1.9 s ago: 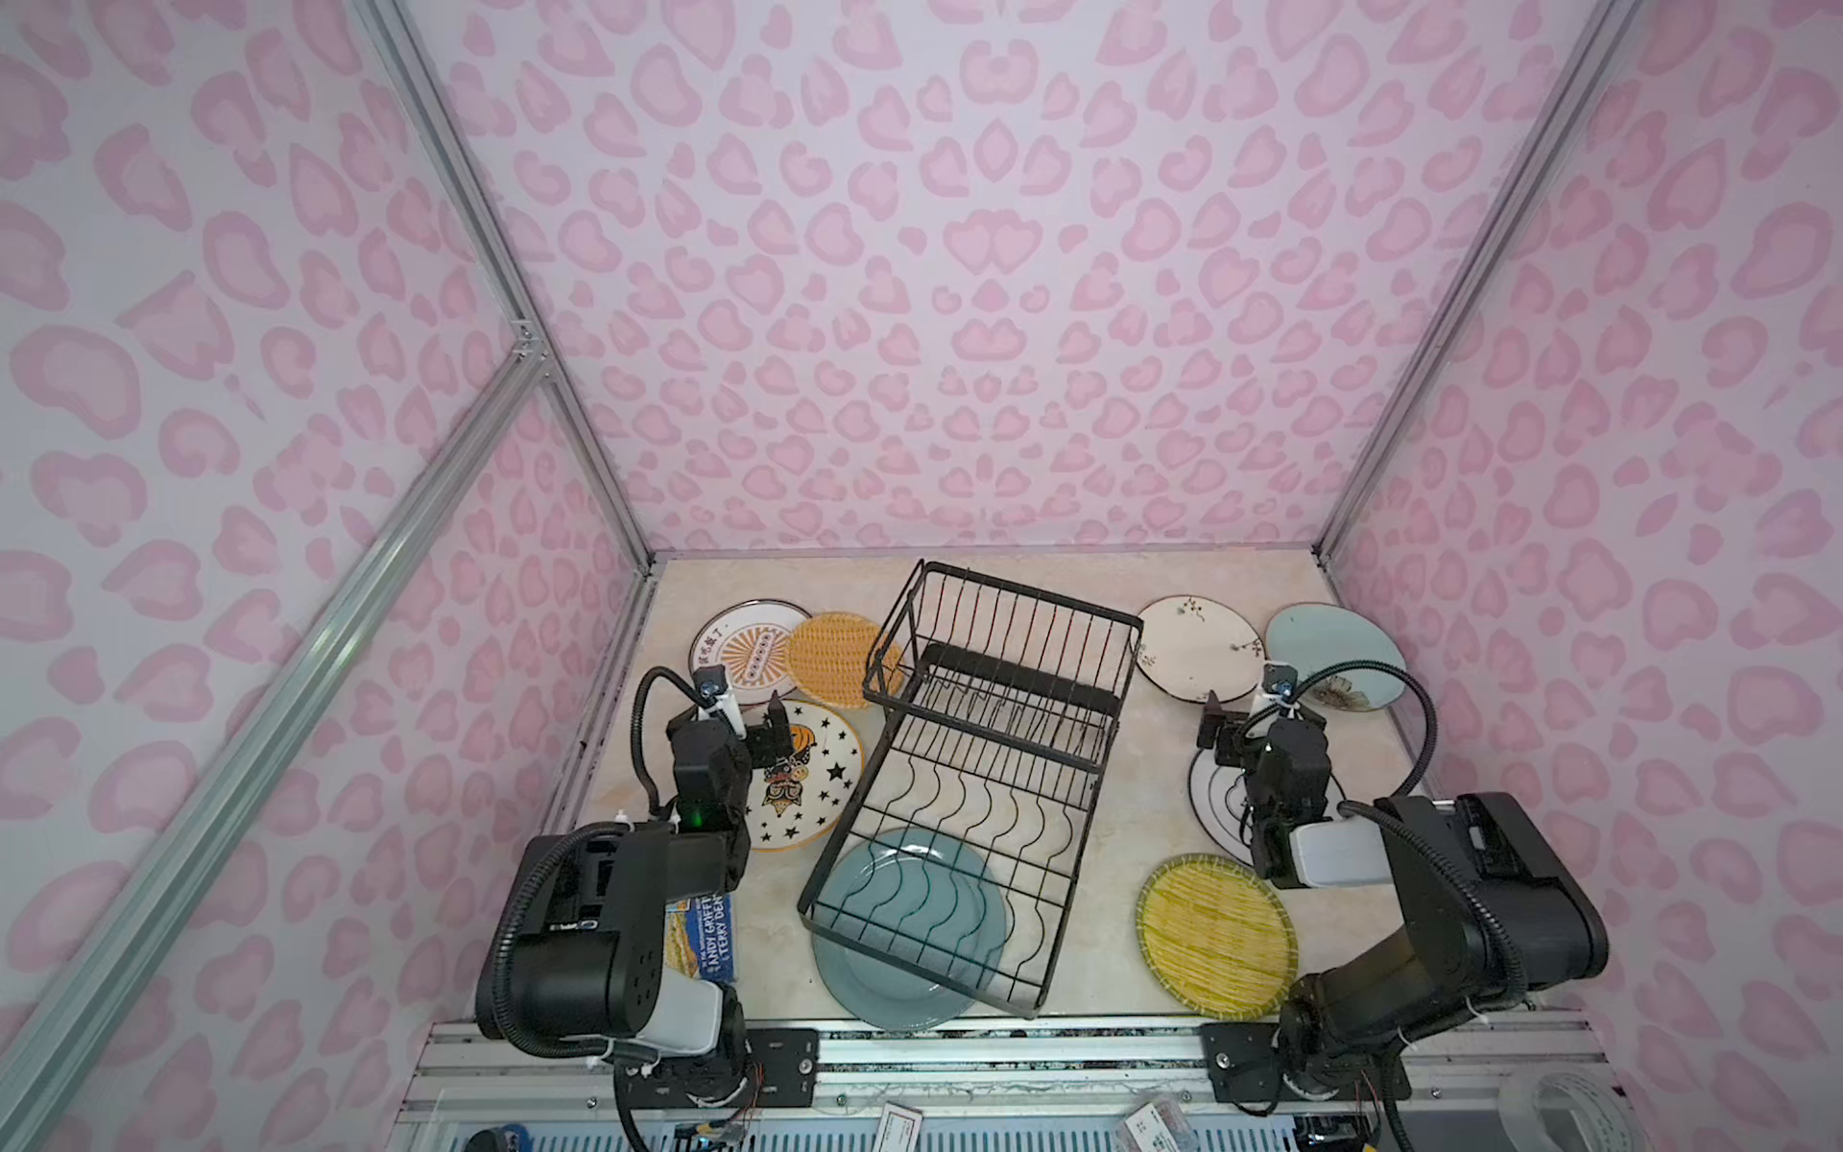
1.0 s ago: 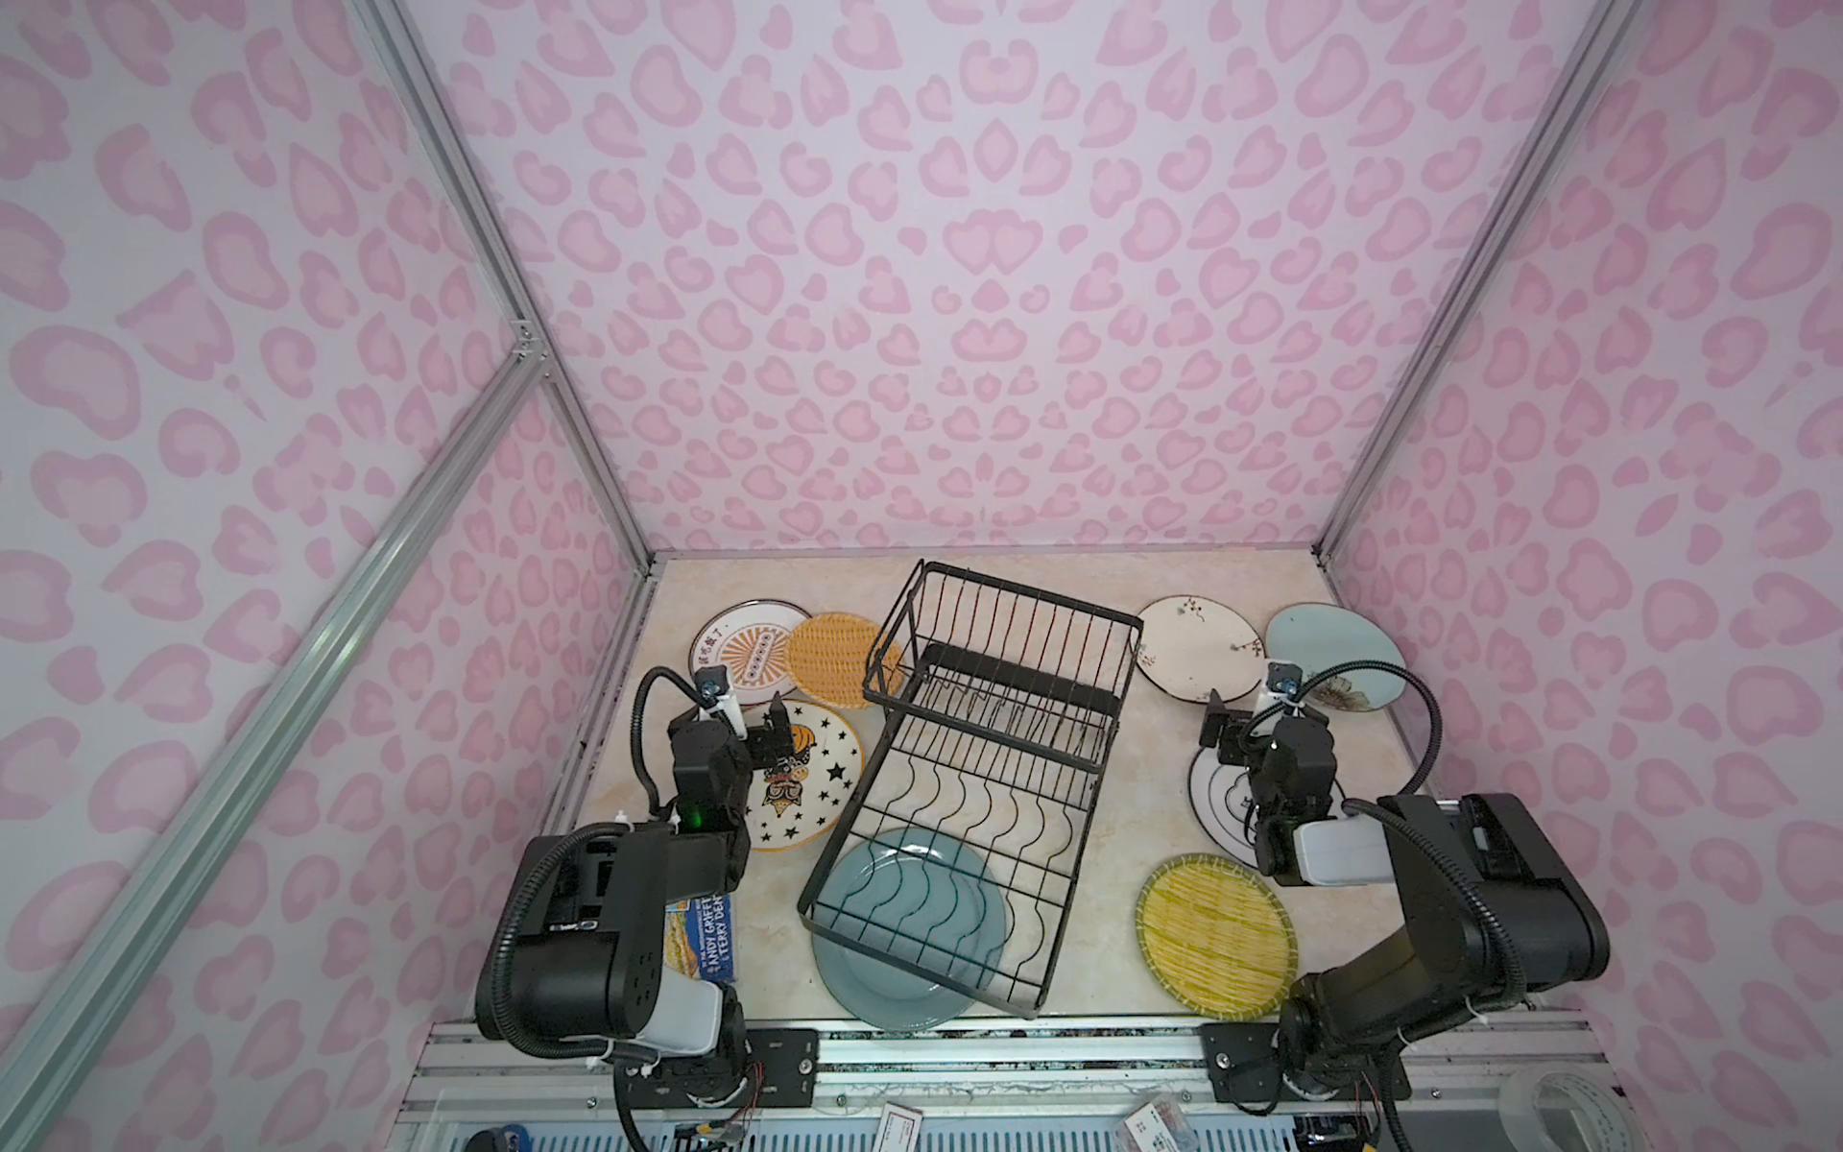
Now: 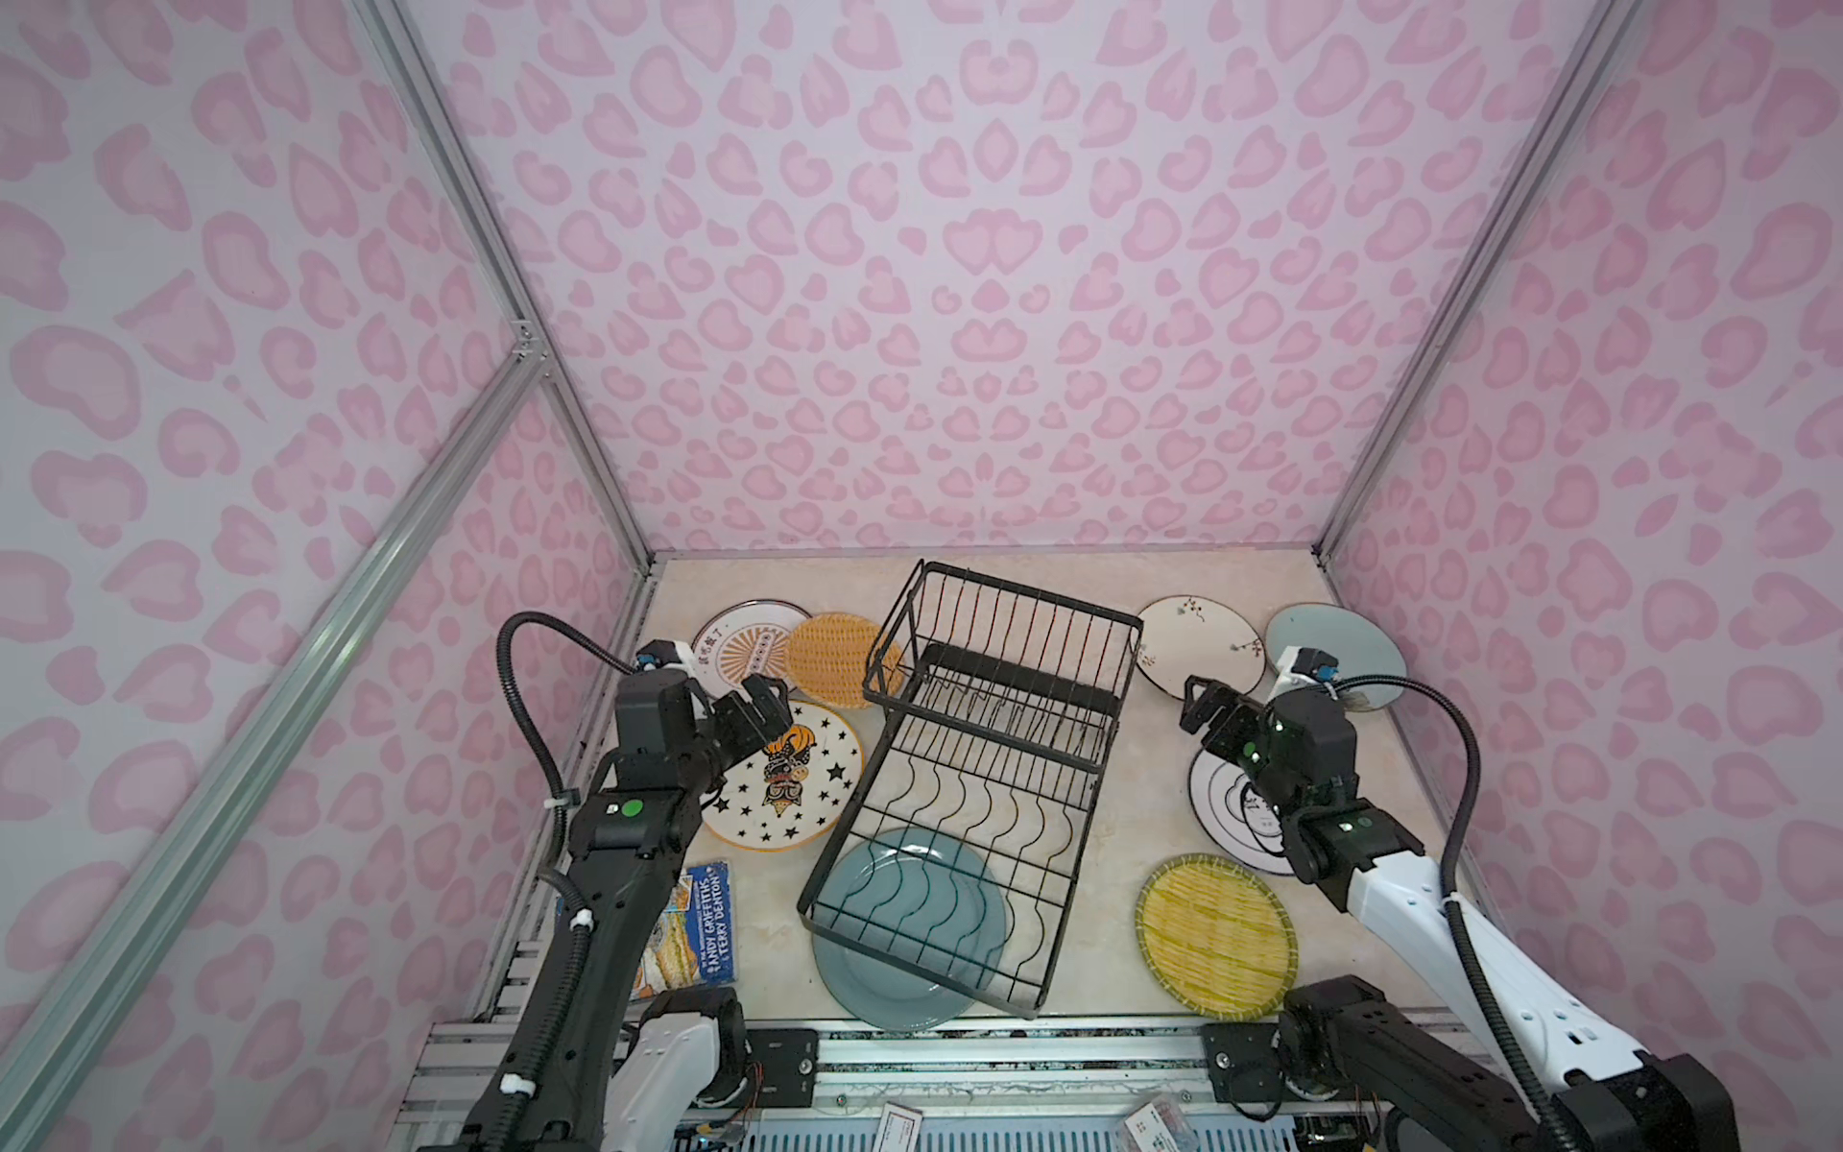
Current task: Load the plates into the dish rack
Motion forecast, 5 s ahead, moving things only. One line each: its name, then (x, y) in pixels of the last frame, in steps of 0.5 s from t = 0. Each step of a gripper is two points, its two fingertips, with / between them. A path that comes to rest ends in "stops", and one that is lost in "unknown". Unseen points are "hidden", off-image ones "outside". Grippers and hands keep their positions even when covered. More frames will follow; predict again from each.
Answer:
black wire dish rack: (973, 778) (973, 778) (973, 778) (973, 774) (977, 768) (996, 747) (1020, 718) stops
robot's left gripper: (723, 724)/(784, 686) (800, 817)/(863, 797) (749, 843)/(820, 806) (758, 899)/(823, 844) (802, 923)/(860, 860) (829, 894)/(885, 834) (851, 839)/(906, 785) (814, 818)/(877, 769) (724, 728)/(783, 680) (758, 671)/(793, 644) (766, 655)/(797, 633)
robot's right gripper: (1192, 681)/(1253, 713) (1124, 771)/(1177, 795) (1084, 734)/(1137, 757) (1084, 723)/(1136, 748) (1083, 719)/(1135, 745) (1095, 709)/(1146, 737) (1122, 675)/(1170, 704) (1126, 663)/(1170, 693) (1166, 651)/(1205, 686) (1189, 664)/(1230, 697) (1191, 669)/(1232, 699)

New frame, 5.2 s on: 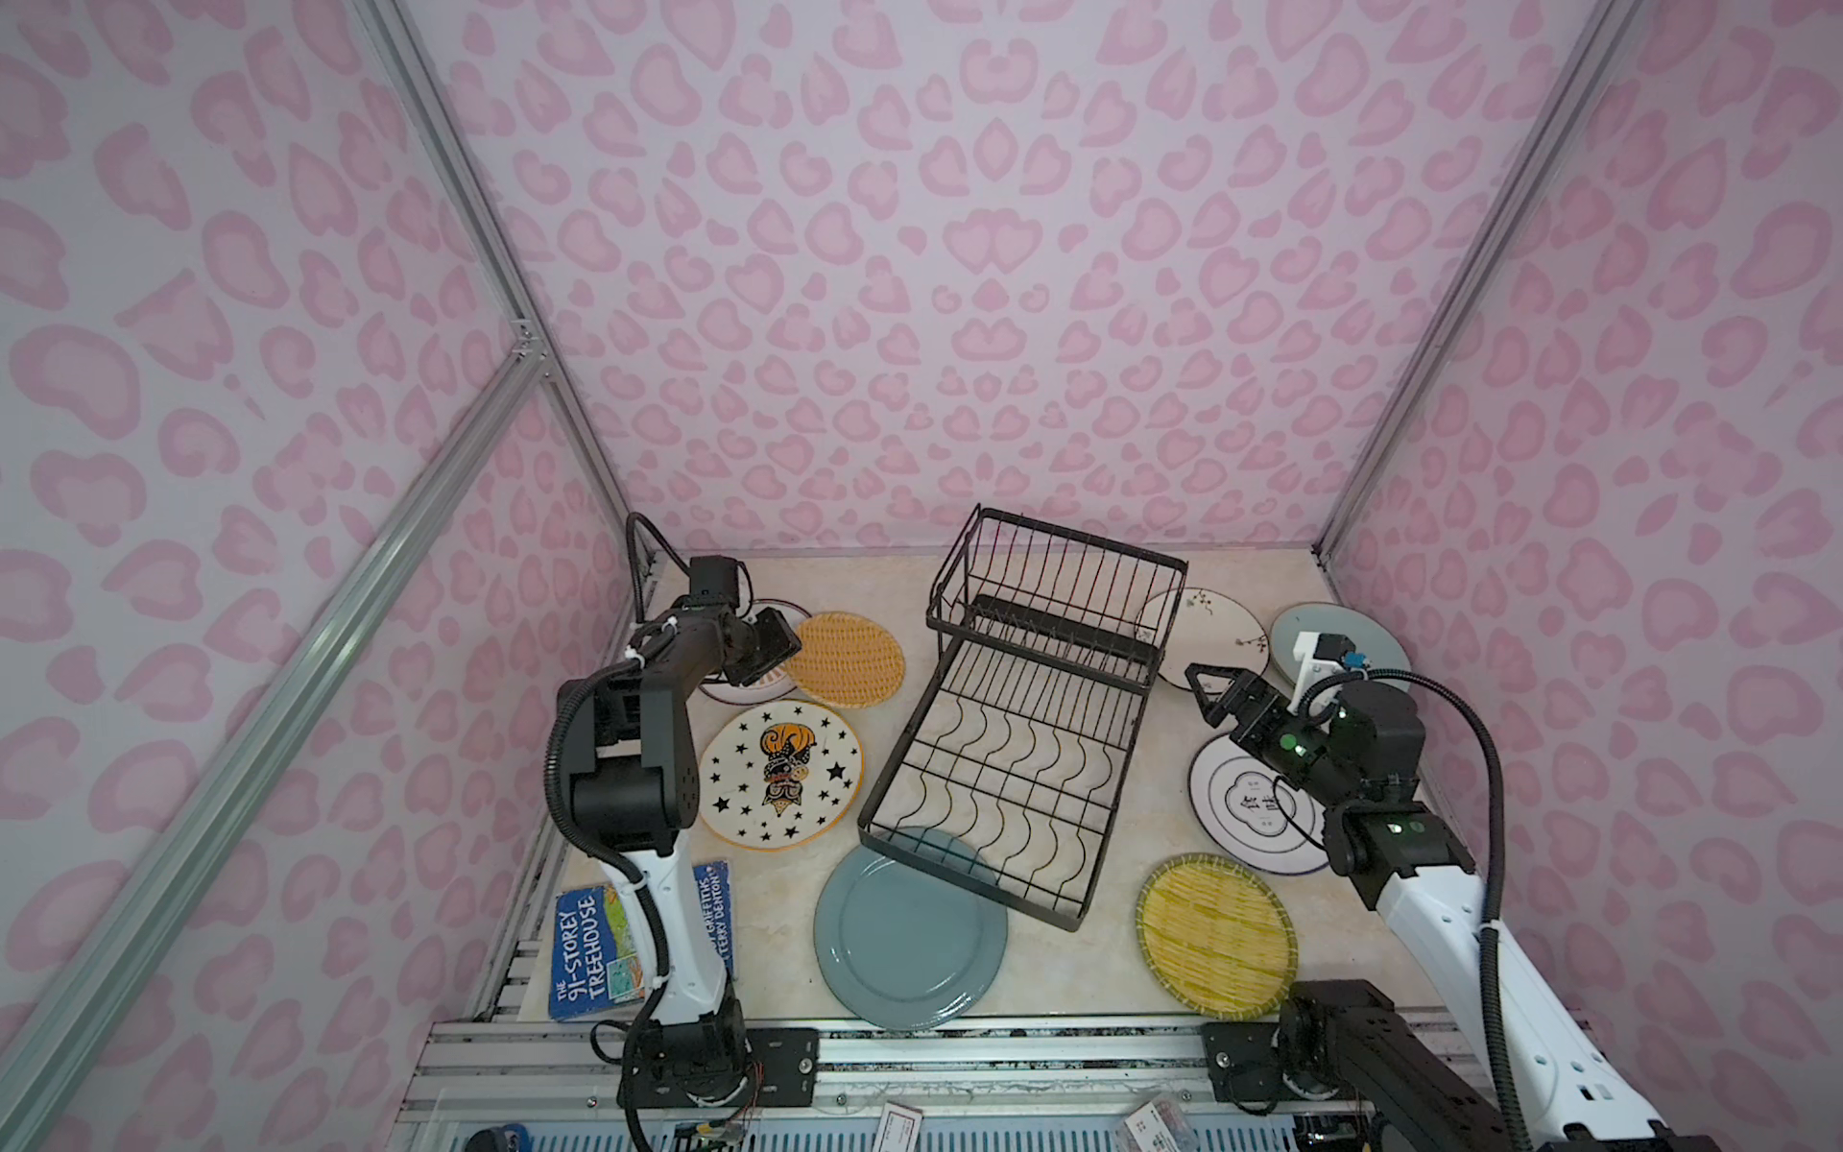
orange woven plate: (844, 660) (844, 660) (843, 655) (832, 626) (791, 574) (801, 527) (921, 497) (971, 496) (994, 505) (996, 516) (991, 529)
robot's left gripper: (773, 662)/(801, 642) (786, 657)/(805, 643) (800, 652)/(808, 645) (791, 615)/(795, 612) (733, 566)/(737, 562) (745, 499)/(751, 497) (890, 463)/(898, 465) (949, 466)/(956, 469) (960, 479)/(967, 483) stops

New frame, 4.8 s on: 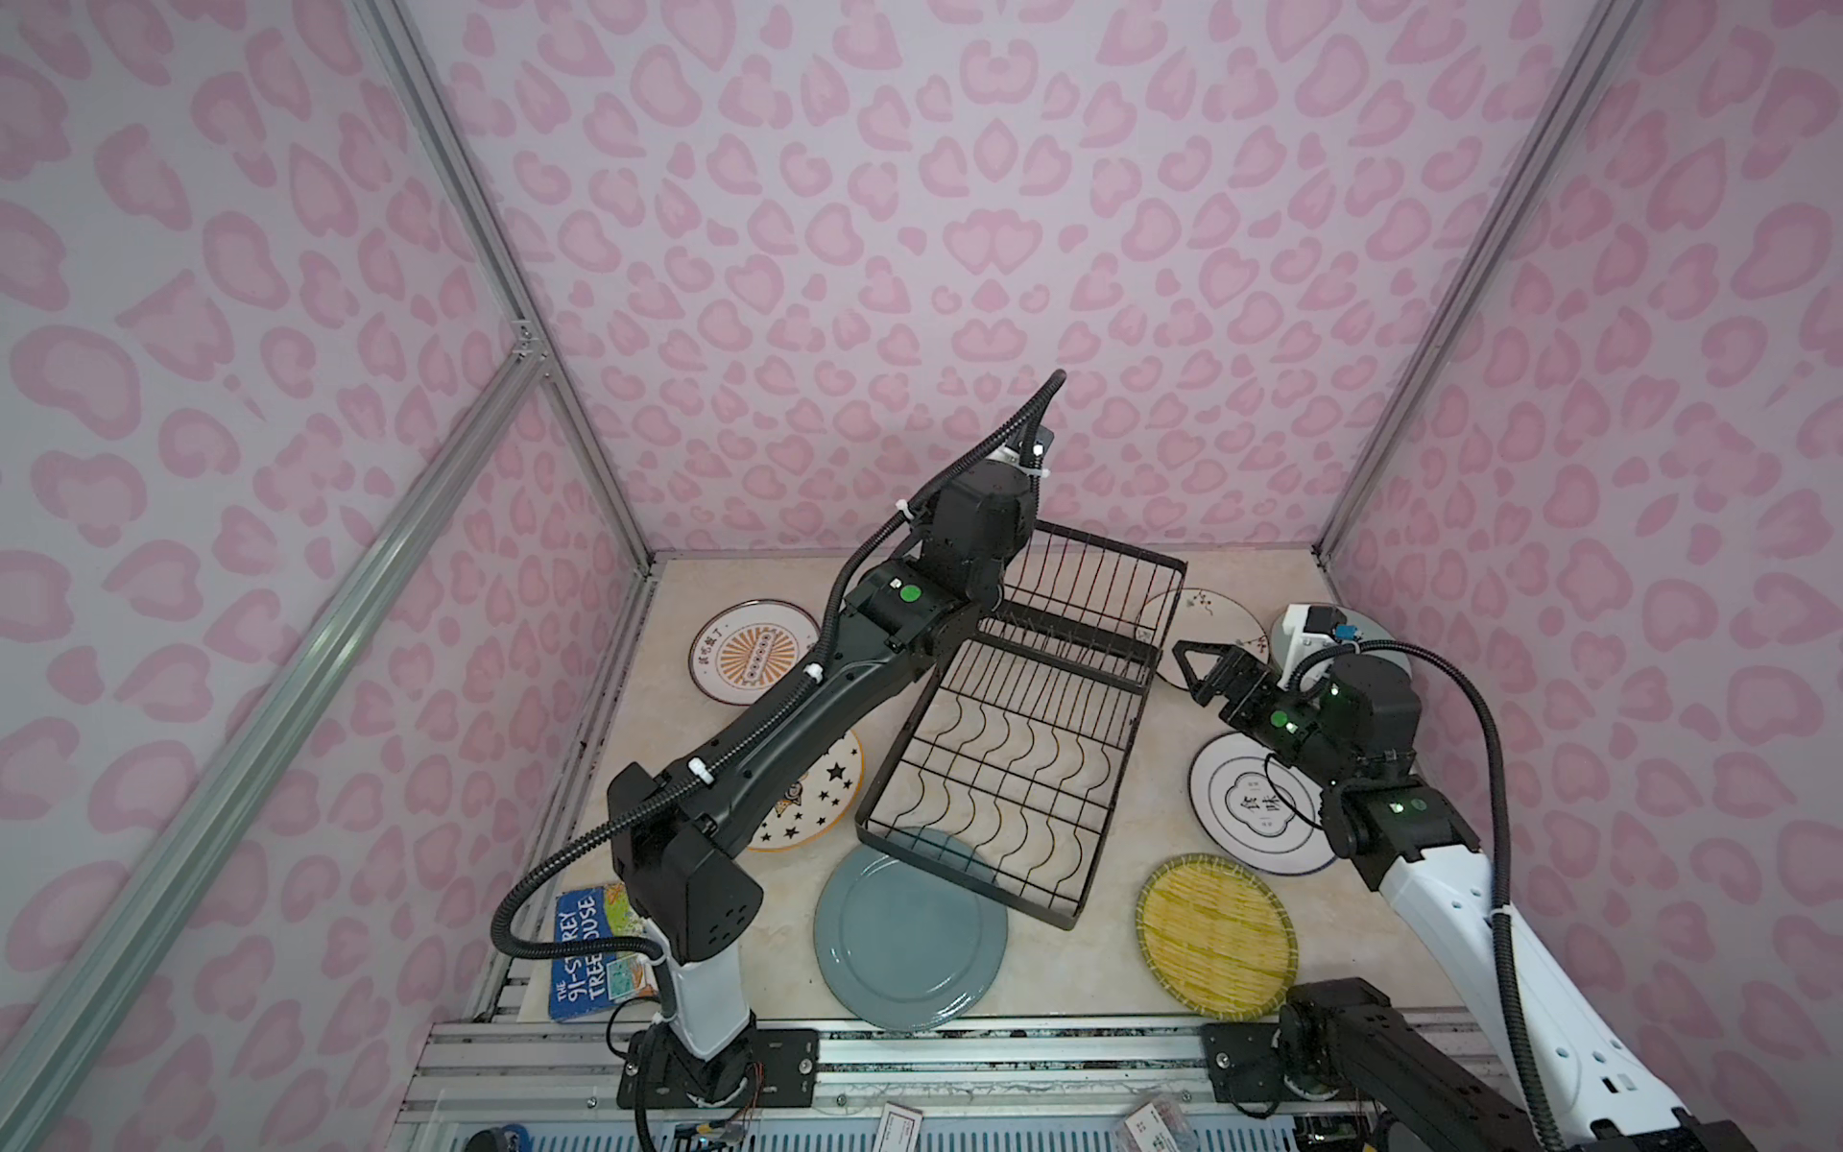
orange woven plate: (994, 524) (988, 536) (985, 539) (975, 539) (971, 539) (971, 539) (971, 539) (971, 539) (971, 539) (956, 539) (933, 539)
robot's left gripper: (970, 478)/(977, 482) (973, 497)/(979, 501) (973, 501)/(979, 505) (965, 514)/(971, 517) (952, 514)/(970, 523) (936, 499)/(963, 511) (887, 480)/(945, 497) (791, 597)/(874, 598) (828, 687)/(896, 681) stops
robot's right gripper: (1178, 646)/(1220, 675) (1178, 652)/(1221, 681) (1179, 652)/(1222, 681) (1180, 652)/(1222, 681) (1180, 653)/(1223, 682) (1181, 656)/(1225, 685) (1192, 655)/(1239, 688) (1202, 693)/(1250, 736) (1167, 711)/(1203, 740) (1120, 695)/(1155, 721) (1094, 667)/(1131, 692)

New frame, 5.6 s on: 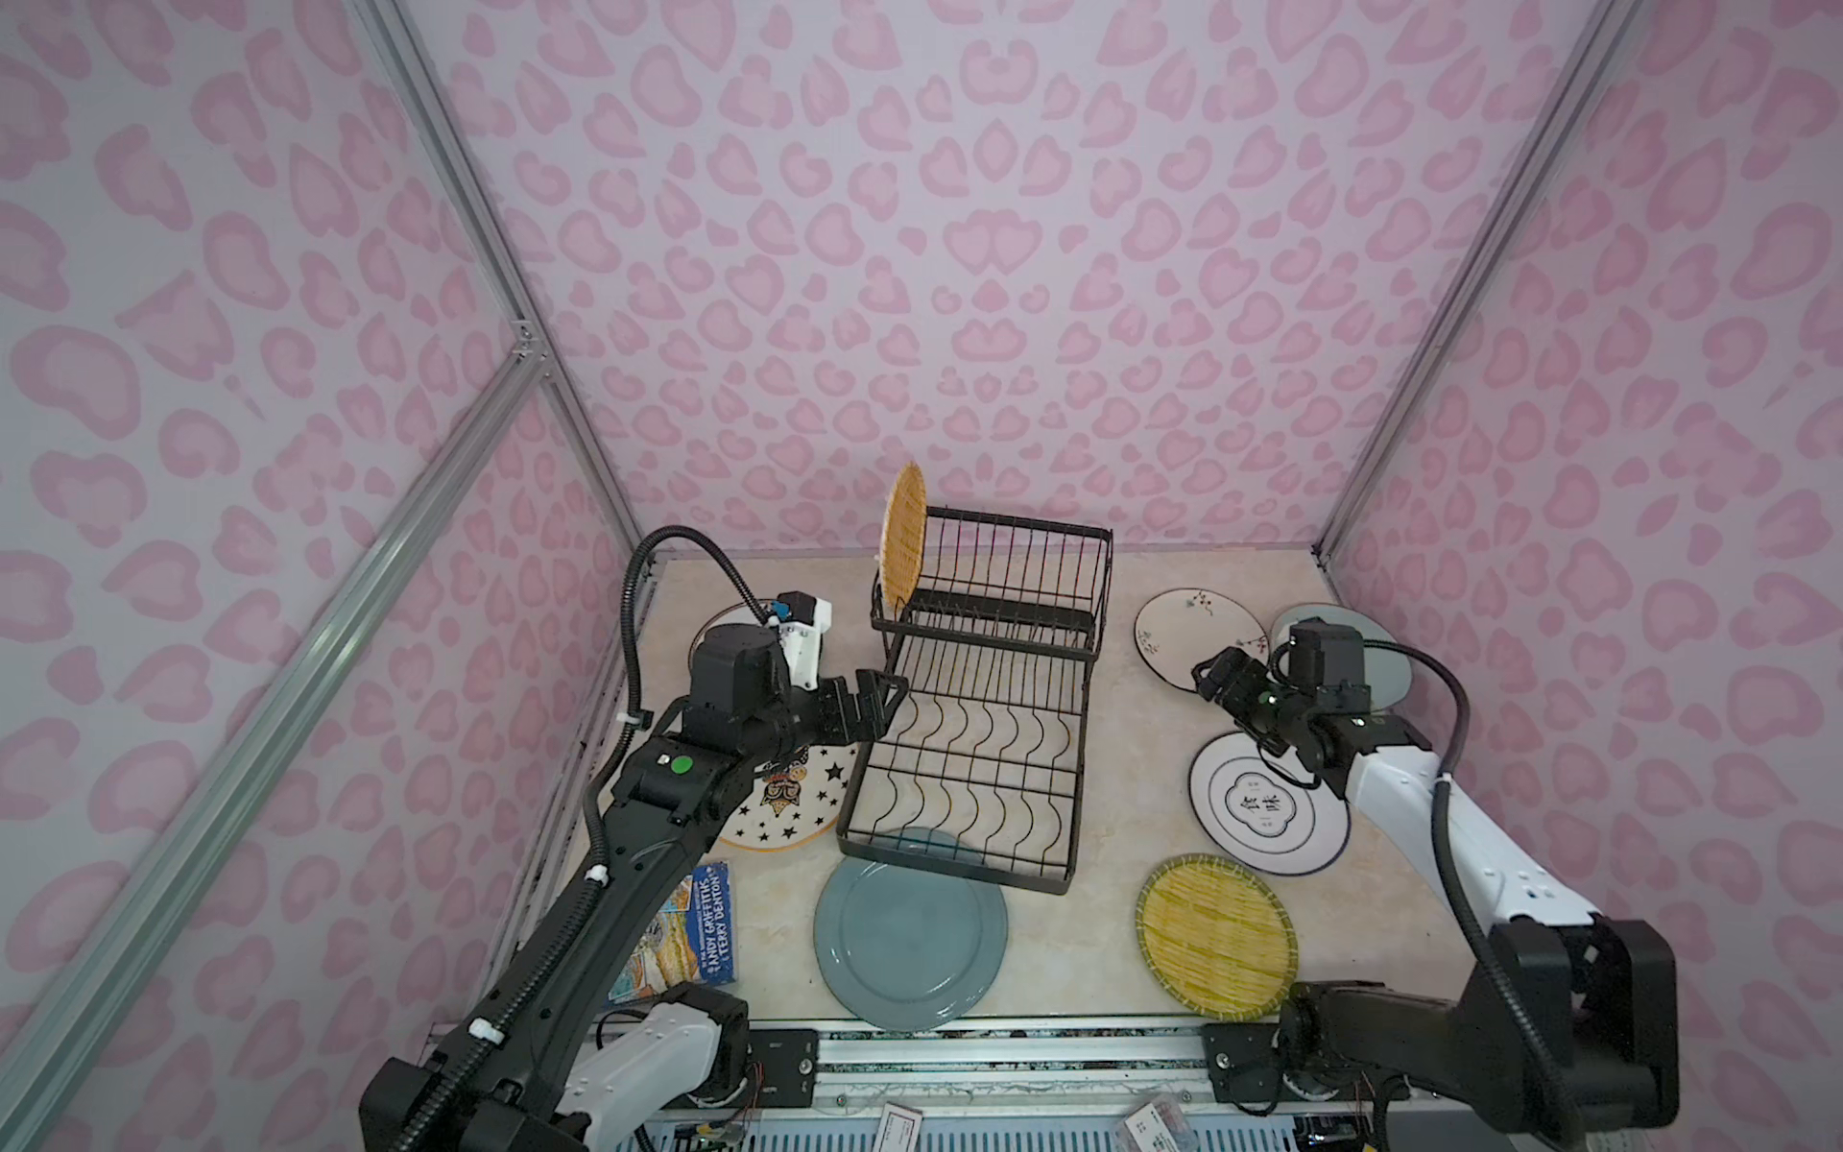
white plate with dark rim and characters: (1267, 801) (1267, 801) (1266, 799) (1251, 786) (1215, 764) (1195, 755) (1189, 746) (1204, 740) (1238, 711) (1276, 667) (1270, 619)
robot's left gripper: (844, 686)/(907, 685) (875, 695)/(929, 700) (924, 715)/(964, 728) (932, 721)/(968, 733) (932, 720)/(969, 732) (929, 717)/(967, 730) (918, 708)/(960, 723) (901, 701)/(947, 693) (924, 721)/(969, 711) (996, 727)/(1046, 726) (1086, 677)/(1145, 679)
robot's right gripper: (1196, 670)/(1242, 709) (1315, 747)/(1357, 814) (1305, 787)/(1330, 855) (1280, 779)/(1298, 836) (1240, 765)/(1251, 802) (1240, 778)/(1246, 796) (1240, 785)/(1241, 787) (1255, 773)/(1256, 776) (1282, 757)/(1282, 760) (1324, 722)/(1324, 725) (1318, 670)/(1317, 672)

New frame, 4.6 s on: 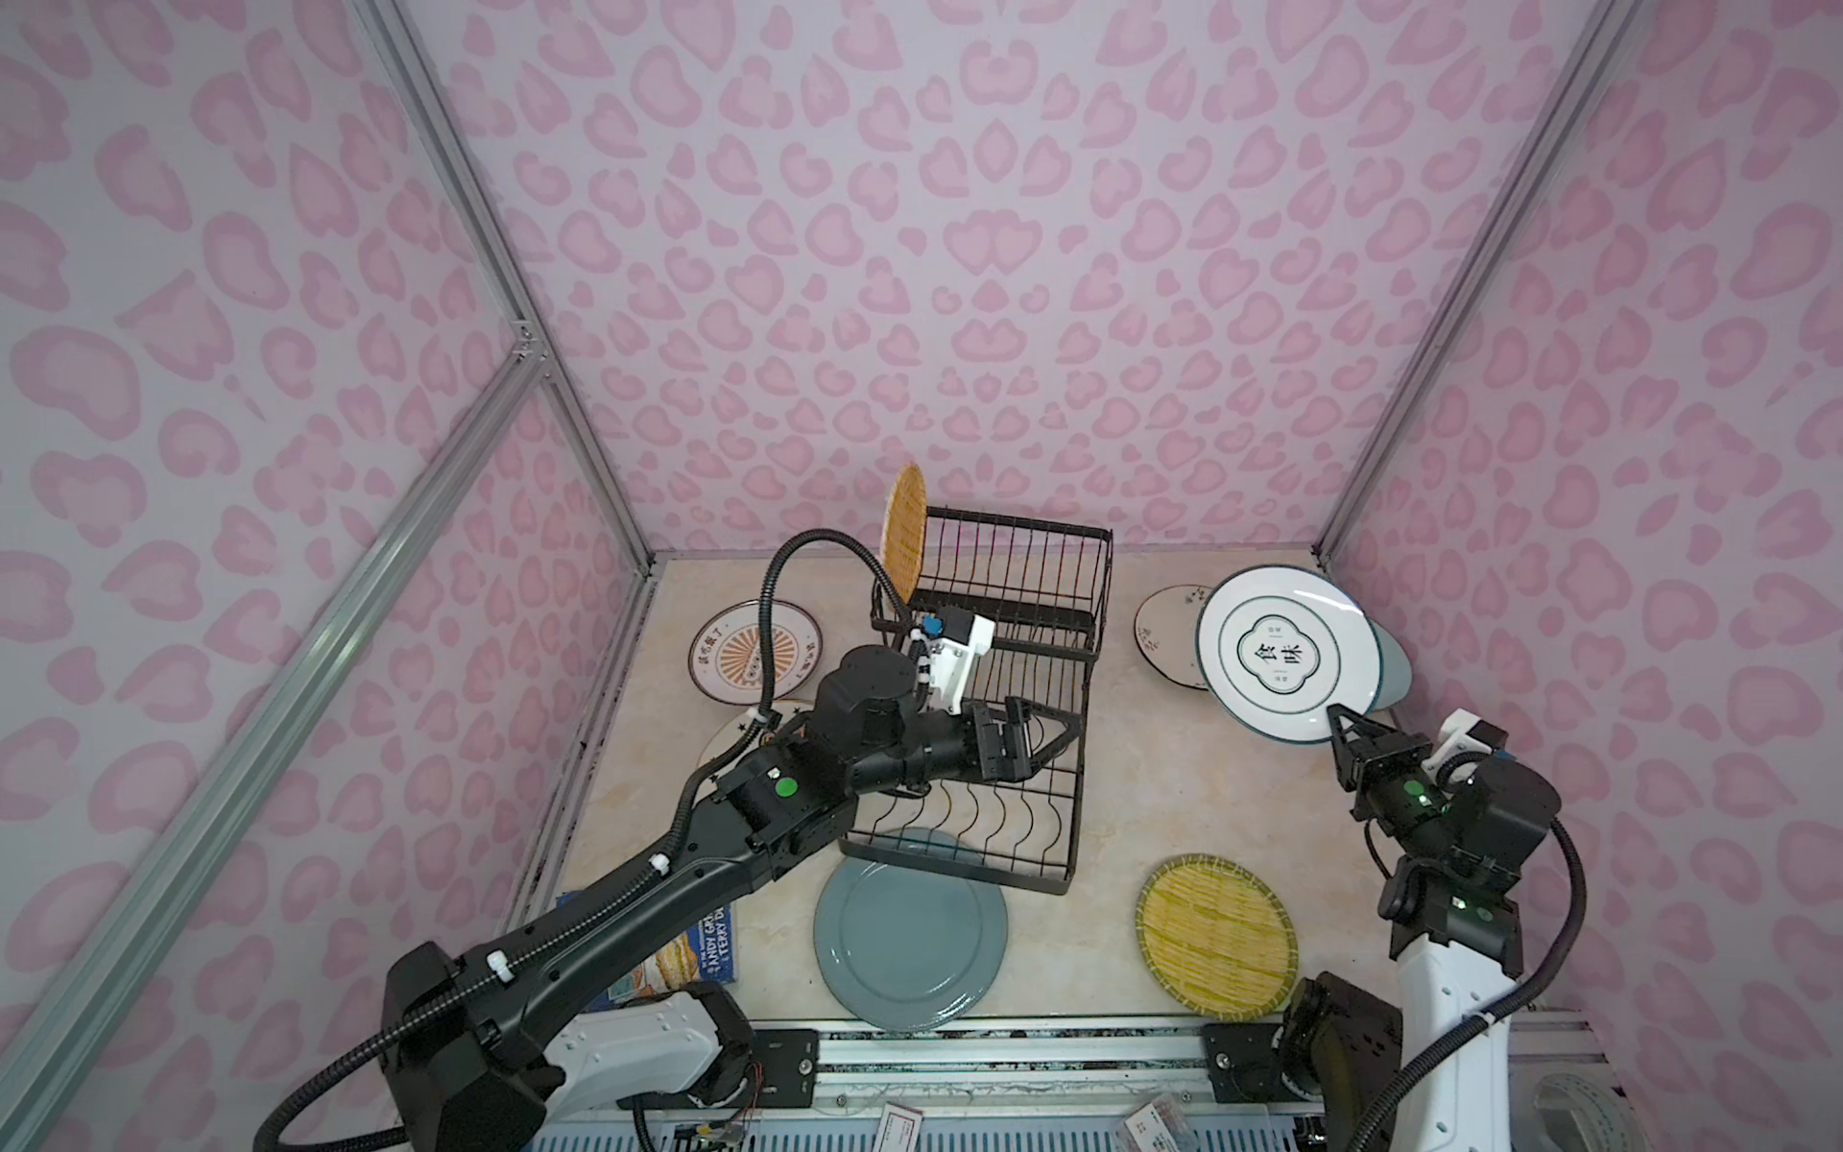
white plate with dark rim and characters: (1287, 654) (1258, 618) (1215, 617) (1212, 619) (1212, 622) (1203, 616) (1124, 577) (993, 514) (949, 497) (940, 514) (945, 526)
robot's left gripper: (1028, 723)/(1082, 725) (1102, 660)/(1161, 662) (1119, 636)/(1163, 636) (1129, 630)/(1153, 628) (1135, 629)/(1146, 627) (1130, 636)/(1135, 634) (1062, 596)/(1068, 594) (905, 550)/(912, 548) (894, 515)/(901, 515) stops
robot's right gripper: (1333, 707)/(1333, 709) (1299, 662)/(1299, 664) (1272, 664)/(1271, 666) (1271, 668)/(1271, 671) (1272, 671)/(1272, 673) (1269, 674)/(1269, 678) (1275, 657)/(1281, 690) (1235, 687)/(1263, 716) (1204, 728)/(1241, 741) (1198, 746)/(1234, 757) (1201, 749)/(1235, 758)

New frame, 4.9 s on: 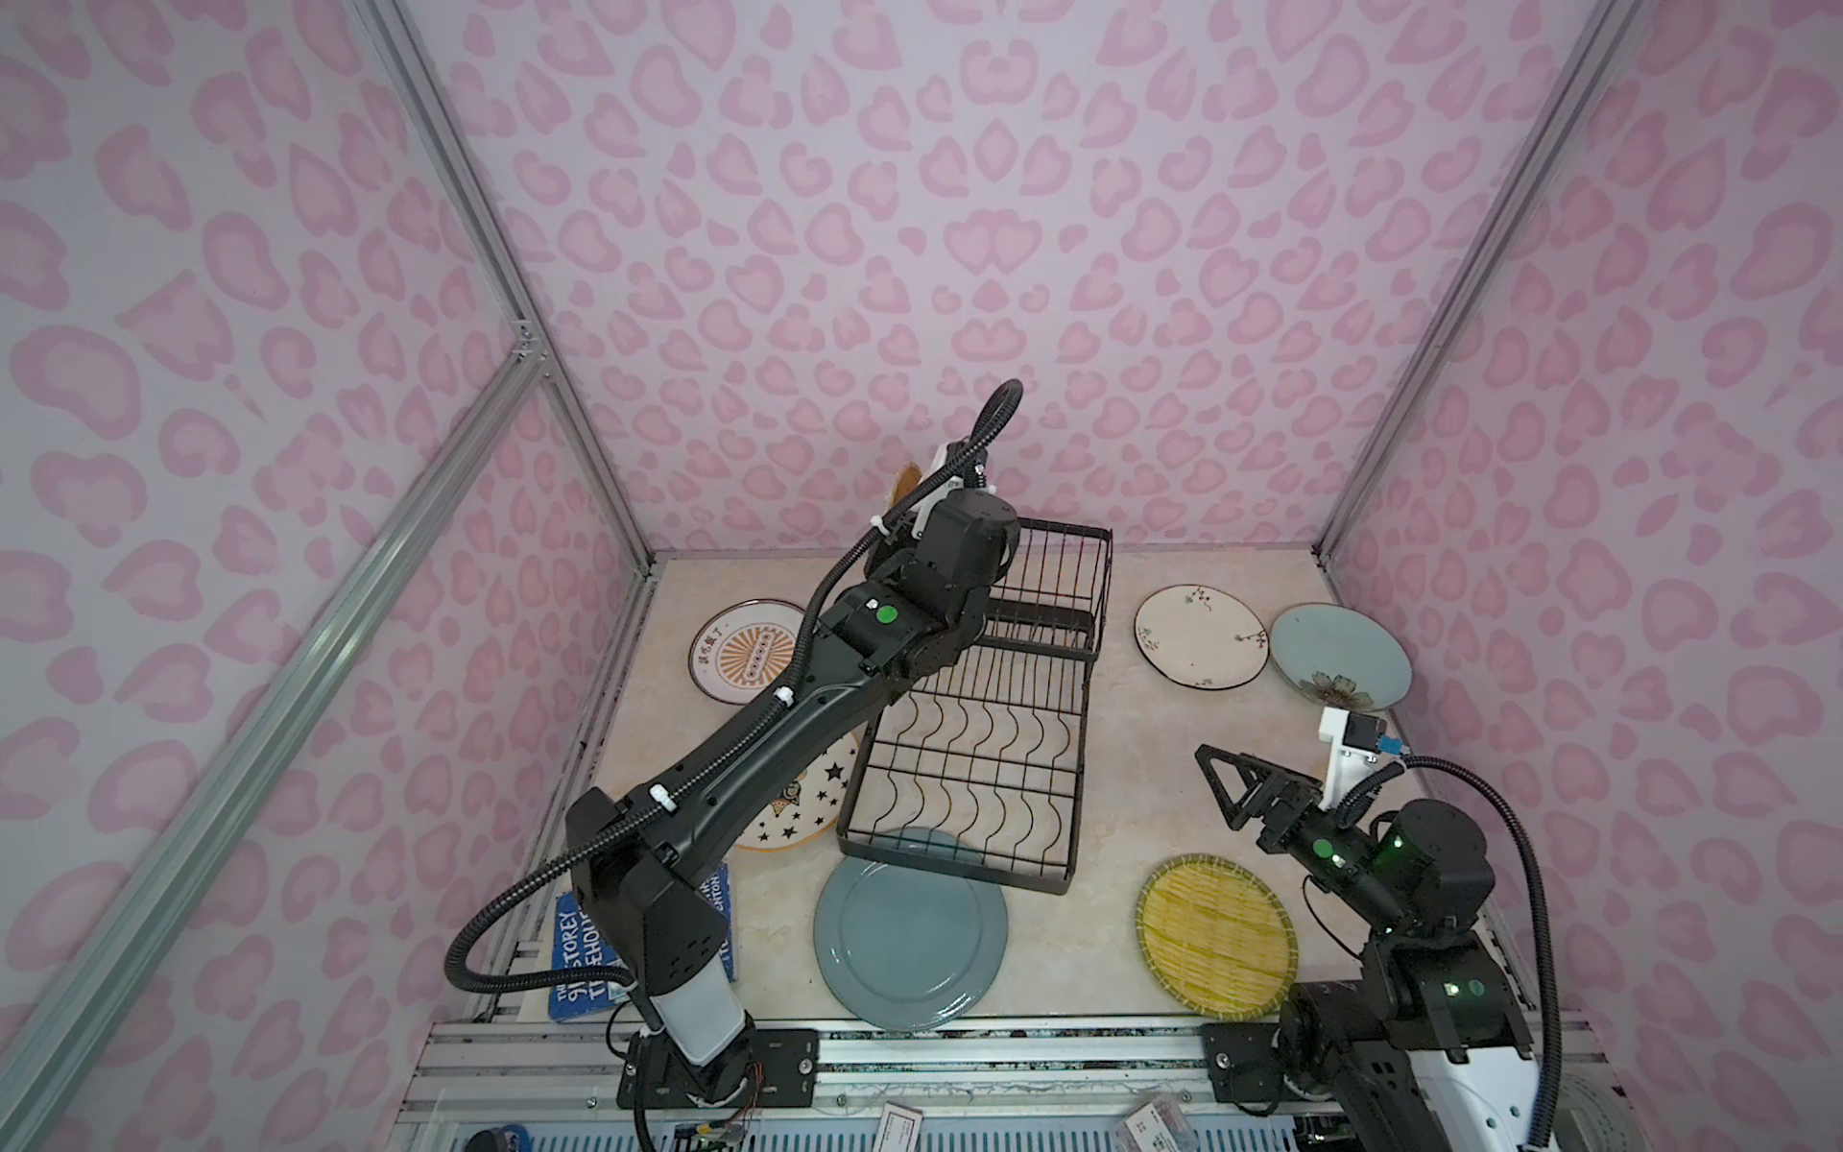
robot's left gripper: (903, 513)/(909, 515) (901, 523)/(907, 524) (894, 505)/(901, 506) (905, 510)/(911, 511) (902, 517)/(908, 518) (905, 525)/(913, 526) (900, 540)/(926, 543) (884, 537)/(922, 539) (851, 543)/(910, 543) (798, 664)/(887, 675) (829, 743)/(905, 767)
robot's right gripper: (1200, 749)/(1234, 758) (1199, 751)/(1232, 761) (1196, 754)/(1228, 765) (1197, 755)/(1229, 766) (1197, 756)/(1229, 766) (1202, 744)/(1234, 754) (1204, 749)/(1237, 758) (1201, 748)/(1236, 760) (1204, 729)/(1248, 749) (1205, 707)/(1256, 743) (1221, 686)/(1265, 733)

